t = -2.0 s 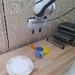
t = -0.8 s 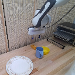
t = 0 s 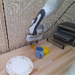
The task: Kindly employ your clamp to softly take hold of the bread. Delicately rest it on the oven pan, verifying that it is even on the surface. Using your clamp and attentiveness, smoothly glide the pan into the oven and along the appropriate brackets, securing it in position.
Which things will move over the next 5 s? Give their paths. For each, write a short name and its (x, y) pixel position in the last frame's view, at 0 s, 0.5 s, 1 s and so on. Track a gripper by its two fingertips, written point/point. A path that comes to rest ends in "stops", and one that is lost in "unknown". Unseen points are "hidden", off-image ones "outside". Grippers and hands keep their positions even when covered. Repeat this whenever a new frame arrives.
golden bread loaf: (34, 47) (34, 47) (34, 47) (34, 47) (34, 43) (36, 37) (43, 30) (48, 27) (55, 25) (59, 27) (60, 28)
gripper: (37, 43)/(32, 44) (37, 46)/(32, 47) (37, 46)/(32, 48) (36, 47)/(32, 47) (37, 43)/(33, 43) (39, 37)/(35, 37) (45, 30)/(41, 30) (51, 27)/(47, 27) (58, 25)/(54, 25) (62, 27)/(58, 26) (64, 28)/(60, 27)

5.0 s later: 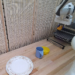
golden bread loaf: (60, 28) (63, 30) (63, 31) (63, 34) (63, 34) stops
gripper: (64, 28)/(60, 27) (68, 30)/(64, 29) (68, 32)/(64, 31) (68, 31)/(64, 30) (68, 30)/(63, 28) (68, 22)/(62, 21) (68, 18)/(61, 17) (65, 18)/(58, 17) (65, 16)/(58, 16) (65, 15)/(58, 16) (66, 13)/(58, 16)

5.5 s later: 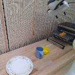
gripper: (65, 14)/(58, 17) (63, 17)/(57, 21) (62, 20)/(56, 24) (60, 22)/(56, 28) (59, 25)/(56, 31) (57, 30)/(55, 36) (58, 32)/(56, 37) (59, 33)/(57, 38) (58, 35)/(57, 37) (58, 35)/(58, 36) (58, 34)/(58, 35)

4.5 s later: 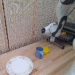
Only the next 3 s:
golden bread loaf: (63, 34) (63, 33) (64, 33) (64, 33) (65, 33) (66, 32) (67, 32)
ridged metal oven pan: (64, 34) (65, 34) (65, 34) (66, 34) (67, 33) (68, 33) (69, 33)
gripper: (58, 35)/(58, 36) (58, 34)/(58, 35) (59, 33)/(58, 35) (60, 33)/(60, 35) (63, 32)/(63, 34) (63, 32)/(62, 34) (63, 30)/(61, 35)

